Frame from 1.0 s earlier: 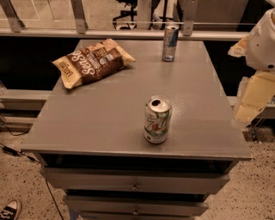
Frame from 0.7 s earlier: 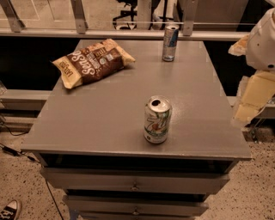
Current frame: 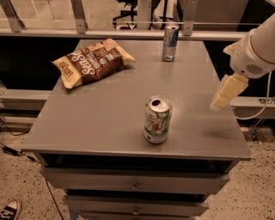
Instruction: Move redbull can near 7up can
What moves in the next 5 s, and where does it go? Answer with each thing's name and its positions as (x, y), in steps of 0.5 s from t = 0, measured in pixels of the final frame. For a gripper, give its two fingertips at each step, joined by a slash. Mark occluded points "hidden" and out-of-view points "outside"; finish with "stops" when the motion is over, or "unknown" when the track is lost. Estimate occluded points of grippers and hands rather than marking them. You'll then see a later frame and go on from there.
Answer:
silver and blue Red Bull can: (170, 43) (170, 43) (170, 43) (170, 43) (170, 43) (170, 43) (171, 42) (169, 41) (172, 41) (172, 48) (169, 50)
robot gripper: (214, 107)/(225, 51) (203, 91)/(222, 44) (196, 82)/(218, 40) (184, 74)/(208, 36) (170, 60)/(196, 28) (166, 52)/(189, 29) (164, 46)/(173, 36) (162, 44)/(169, 37) (165, 45)/(171, 37) (164, 53)/(171, 43) (161, 55)/(168, 45)

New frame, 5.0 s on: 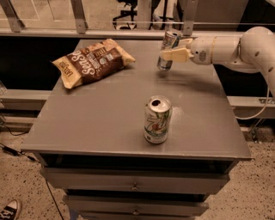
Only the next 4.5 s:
silver and blue Red Bull can: (169, 50) (168, 60) (171, 74) (183, 85) (192, 99) (191, 102) (191, 104) (189, 107) (181, 109) (179, 110)
robot gripper: (161, 55)/(168, 45) (161, 65)/(168, 52) (163, 82)/(170, 65) (175, 95)/(182, 74) (186, 110)/(192, 86) (182, 119)/(186, 90) (179, 128)/(180, 93) (175, 139)/(175, 95) (172, 153)/(169, 93) (171, 152)/(168, 93)

